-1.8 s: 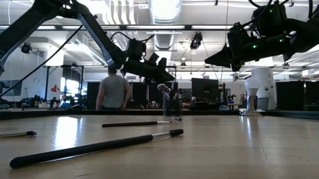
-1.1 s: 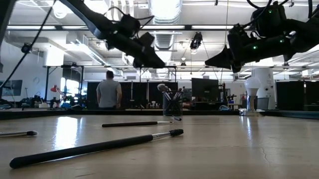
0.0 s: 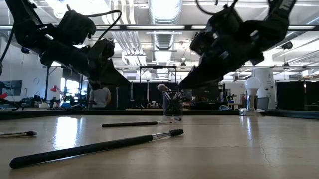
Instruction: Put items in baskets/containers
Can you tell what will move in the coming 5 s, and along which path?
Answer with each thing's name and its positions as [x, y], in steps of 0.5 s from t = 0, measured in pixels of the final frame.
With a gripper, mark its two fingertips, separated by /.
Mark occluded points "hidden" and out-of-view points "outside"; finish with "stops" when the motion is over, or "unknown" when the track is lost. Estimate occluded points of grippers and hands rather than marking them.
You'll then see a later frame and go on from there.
slim black makeup brush: [138, 124] [138, 124] [134, 123] [133, 110] [134, 95] [134, 88] [136, 106] [136, 118] [134, 119] [132, 119] [131, 117]
robot's left gripper: [129, 85]/[129, 85] [128, 86]/[128, 85] [129, 86]/[129, 86] [126, 89]/[126, 83] [115, 89]/[115, 80] [107, 94]/[107, 86] [108, 92]/[108, 92] [106, 104]/[107, 102] [106, 107]/[107, 104] [103, 106]/[103, 102] [98, 105]/[97, 102]
robot's right gripper: [181, 85]/[178, 88] [168, 117]/[166, 117] [162, 128]/[161, 128] [168, 104]/[167, 104] [165, 88]/[165, 88] [161, 83]/[161, 83] [156, 75]/[156, 75] [166, 89]/[164, 90] [155, 118]/[155, 117] [151, 112]/[150, 111] [147, 119]/[146, 118]

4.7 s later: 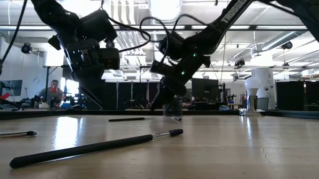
slim black makeup brush: [131, 119] [130, 115] [130, 111] [129, 104] [127, 94] [137, 73] [146, 48] [152, 34] [161, 51] [169, 80] [172, 97]
robot's left gripper: [103, 105]/[102, 101] [98, 104]/[98, 101] [105, 104]/[106, 100] [102, 102]/[103, 98] [101, 100]/[101, 99] [131, 81]/[131, 80] [146, 50]/[146, 50] [147, 50]/[147, 50] [144, 65]/[145, 59] [140, 74]/[141, 69] [128, 85]/[129, 80]
robot's right gripper: [150, 109]/[150, 108] [149, 121]/[149, 121] [153, 119]/[153, 119] [147, 100]/[146, 100] [145, 92]/[145, 92] [166, 65]/[166, 68] [160, 27]/[161, 36] [153, 18]/[154, 21] [167, 48]/[167, 48] [169, 72]/[169, 72] [171, 71]/[174, 72]

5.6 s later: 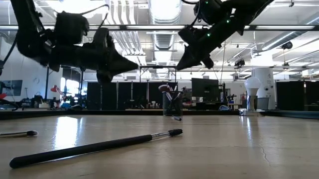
small black makeup brush: [176, 118] [176, 118] [176, 118] [181, 118] [183, 102] [182, 68] [182, 60] [174, 74] [167, 89] [170, 94] [172, 99]
robot's left gripper: [137, 67]/[137, 67] [128, 67]/[128, 67] [125, 71]/[125, 71] [125, 73]/[125, 73] [124, 74]/[124, 74] [123, 74]/[123, 74] [127, 70]/[127, 70] [129, 72]/[129, 72] [128, 75]/[128, 75] stops
robot's right gripper: [177, 70]/[177, 70] [175, 96]/[179, 98] [167, 114]/[174, 116] [171, 119]/[173, 120] [170, 96]/[170, 96] [174, 49]/[174, 49] [181, 41]/[181, 41] [168, 62]/[168, 62] [163, 73]/[163, 73] [164, 74]/[165, 74] [172, 66]/[173, 66]

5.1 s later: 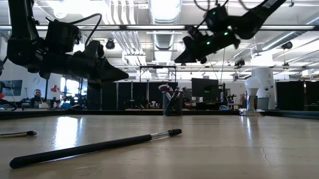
round-tipped makeup brush: [17, 134] [17, 134] [17, 134] [17, 134] [17, 134] [35, 121] [117, 85] [150, 72] [166, 60] [175, 84] [173, 97]
robot's left gripper: [128, 77]/[128, 77] [135, 88]/[135, 88] [96, 91]/[96, 91] [36, 109]/[37, 109] [26, 130]/[25, 135] [53, 106]/[53, 106] [141, 56]/[141, 56] [152, 46]/[152, 46] [163, 33]/[163, 33] [174, 68]/[174, 68] [173, 77]/[174, 77]
robot's right gripper: [174, 62]/[175, 62] [196, 60]/[196, 60] [211, 57]/[211, 57] [213, 58]/[213, 58] [213, 57]/[213, 57] [213, 57]/[213, 57] [211, 55]/[211, 55] [198, 60]/[198, 60] [187, 61]/[187, 61] [193, 53]/[193, 53] [196, 56]/[196, 56]

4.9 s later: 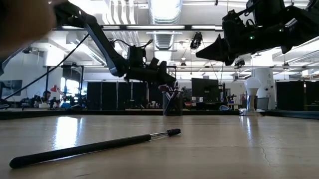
robot's left gripper: [174, 79]/[174, 79] [169, 69]/[170, 68] [148, 69]/[148, 69] [124, 74]/[124, 74] [123, 76]/[123, 76] [123, 76]/[123, 76] [123, 77]/[123, 77] [123, 77]/[123, 77] [123, 77]/[123, 77] [128, 83]/[128, 83] [129, 78]/[128, 75]
robot's right gripper: [196, 56]/[196, 56] [196, 57]/[196, 57] [200, 64]/[200, 64] [228, 81]/[228, 81] [304, 83]/[304, 83] outside outside outside outside outside [265, 80]/[264, 80]

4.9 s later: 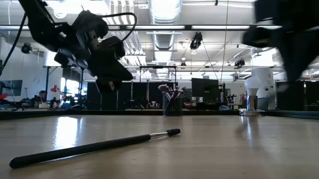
fine-tipped makeup brush: [267, 104] [222, 107] [186, 113] [188, 120] [189, 120] [192, 121] [191, 122] [190, 122] [191, 122] [177, 81] [164, 35]
robot's left gripper: [130, 78]/[129, 77] [147, 62]/[146, 51] [146, 68]/[143, 61] [133, 77]/[131, 70] [132, 79]/[131, 71] [132, 79]/[130, 71] [132, 80]/[130, 72] [132, 80]/[130, 72] [131, 85]/[131, 77] [134, 51]/[134, 47] [149, 23]/[148, 15]
robot's right gripper: [297, 84]/[297, 84] [192, 61]/[192, 61] [182, 64]/[181, 64] [202, 117]/[197, 116] [189, 113]/[186, 112] [196, 119]/[194, 118] [205, 116]/[203, 117] [209, 122]/[208, 122] [212, 130]/[212, 129] [187, 87]/[187, 87] [168, 35]/[168, 36]

